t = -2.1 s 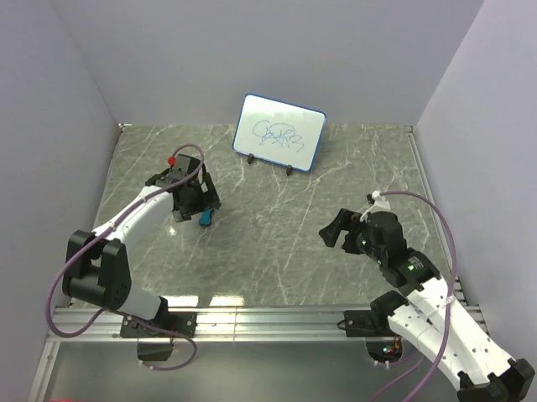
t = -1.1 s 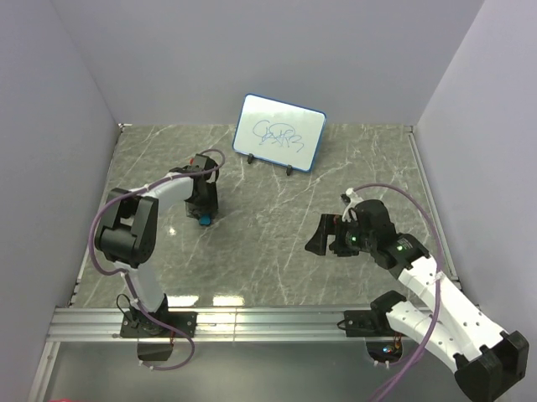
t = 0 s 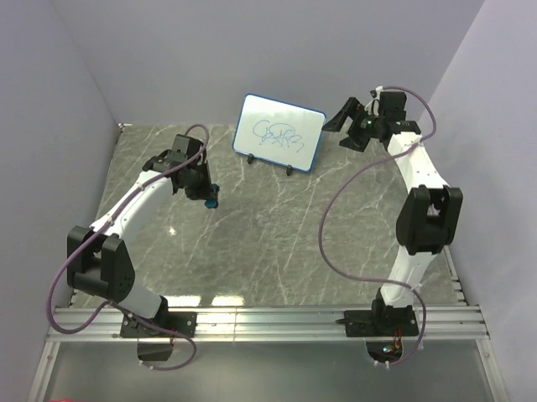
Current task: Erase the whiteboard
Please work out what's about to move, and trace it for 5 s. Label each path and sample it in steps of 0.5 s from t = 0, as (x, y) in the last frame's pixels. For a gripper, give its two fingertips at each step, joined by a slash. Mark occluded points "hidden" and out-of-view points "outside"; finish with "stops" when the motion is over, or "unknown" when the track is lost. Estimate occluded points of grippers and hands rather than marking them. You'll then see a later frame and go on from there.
blue-framed whiteboard: (279, 133) (279, 133) (279, 133) (274, 132) (273, 135) (271, 152) (262, 170) (251, 188) (246, 197) stops
small blue eraser: (212, 197) (209, 201) (212, 198) (213, 203) (210, 205) (212, 206) (213, 208) (214, 210) (212, 206) (220, 199) (225, 202)
robot's left gripper: (213, 197)/(215, 197) (210, 202)/(211, 201) (214, 199)/(215, 199) (214, 203)/(215, 203) (211, 206)/(212, 205) (213, 208)/(214, 208) (216, 213)/(217, 213) (216, 212)/(217, 212) (213, 207)/(215, 206) (226, 197)/(227, 196) (226, 203)/(227, 203)
robot's right gripper: (322, 128)/(338, 142) (318, 122)/(330, 135) (305, 125)/(314, 139) (298, 131)/(300, 135) (299, 137)/(299, 137) (295, 158)/(295, 158) (280, 199)/(280, 199) (277, 194)/(277, 194) (276, 201)/(276, 201) stops

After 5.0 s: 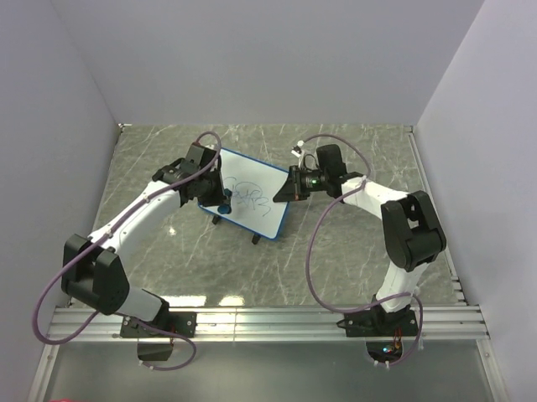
blue-framed whiteboard: (246, 193) (246, 190) (249, 185) (259, 179) (270, 177) (274, 180) stops
small blue eraser: (225, 202) (224, 201) (221, 202) (218, 208) (222, 210) (247, 208) (285, 205) (290, 212) (284, 212) (288, 202) (278, 207)
robot's left gripper: (226, 202)/(227, 202) (225, 200)/(226, 200) (221, 199)/(222, 198) (216, 211)/(217, 210) (222, 209)/(223, 209) (238, 211)/(239, 211) (296, 209)/(297, 209) (291, 212)/(292, 212) (282, 218)/(283, 218) (293, 200)/(294, 200) (279, 209)/(279, 209)
robot's right gripper: (276, 199)/(276, 199) (270, 198)/(270, 198) (278, 191)/(286, 191) (286, 187)/(296, 187) (298, 195)/(303, 195) (302, 200)/(307, 201) (298, 199)/(302, 200) stops

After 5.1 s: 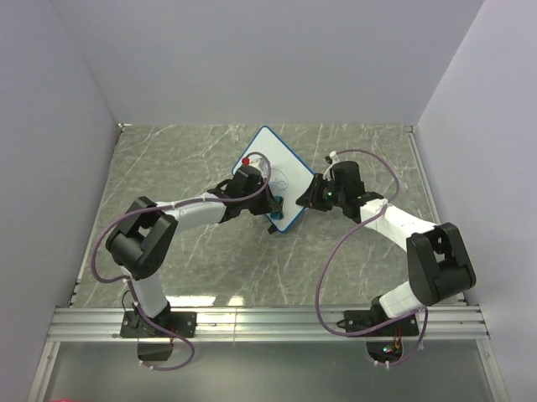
small blue eraser: (277, 208) (284, 194) (270, 195) (278, 189) (282, 182) (271, 179) (274, 173) (262, 177) (263, 176) (271, 162) (262, 165)
robot's left gripper: (278, 209)/(279, 209) (288, 189)/(289, 188) (265, 199)/(266, 198) (275, 193)/(276, 192) (287, 181)/(288, 181) (268, 185)/(269, 185) (285, 168)/(286, 167) (265, 178)/(266, 178) (259, 183)/(260, 182) (279, 158)/(280, 158) (254, 177)/(255, 177)

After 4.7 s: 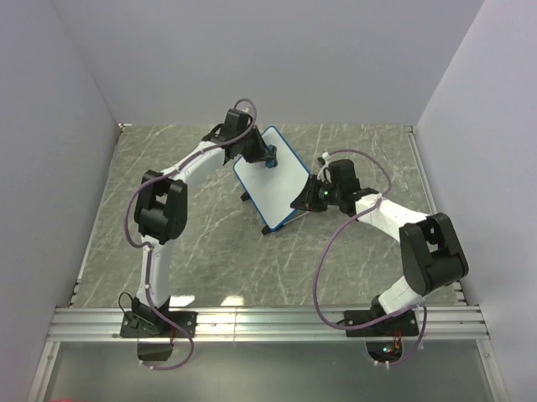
blue-framed whiteboard: (273, 178) (273, 178) (273, 178) (273, 178) (273, 178) (273, 178) (273, 178) (275, 182) (279, 188) (287, 195) (289, 198)
small blue eraser: (271, 157) (255, 171) (257, 162) (266, 151) (268, 173) (263, 185) (247, 180) (220, 193) (202, 205) (201, 213) (201, 213)
robot's left gripper: (273, 159)/(273, 159) (250, 179)/(251, 179) (258, 160)/(259, 159) (269, 151)/(270, 151) (271, 175)/(272, 175) (264, 187)/(265, 187) (247, 181)/(248, 181) (216, 170)/(217, 169) (197, 213)/(201, 211) (184, 221)/(206, 212) (184, 221)/(206, 213)
robot's right gripper: (292, 206)/(295, 207) (292, 206)/(294, 207) (292, 206)/(294, 207) (291, 206)/(294, 207) (292, 207)/(294, 208) (292, 208)/(295, 208) (292, 208)/(294, 209) (294, 213)/(296, 213) (296, 217)/(298, 218) (303, 227)/(305, 228) (299, 242)/(321, 246)

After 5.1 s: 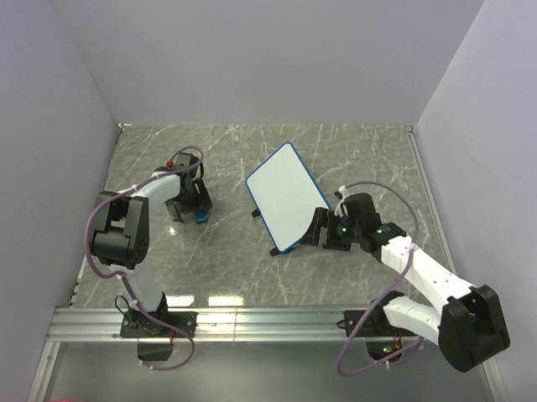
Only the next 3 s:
robot's left gripper: (183, 220)/(206, 211) (184, 212)/(208, 202) (206, 209)/(235, 201) (195, 221)/(223, 213) (198, 217)/(226, 210) (169, 194)/(199, 186) (178, 206)/(207, 203)
robot's right gripper: (301, 240)/(322, 244) (312, 228)/(335, 229) (328, 216)/(352, 213) (331, 222)/(356, 221) (326, 217)/(351, 216) (321, 206)/(345, 205) (318, 205)/(342, 205)

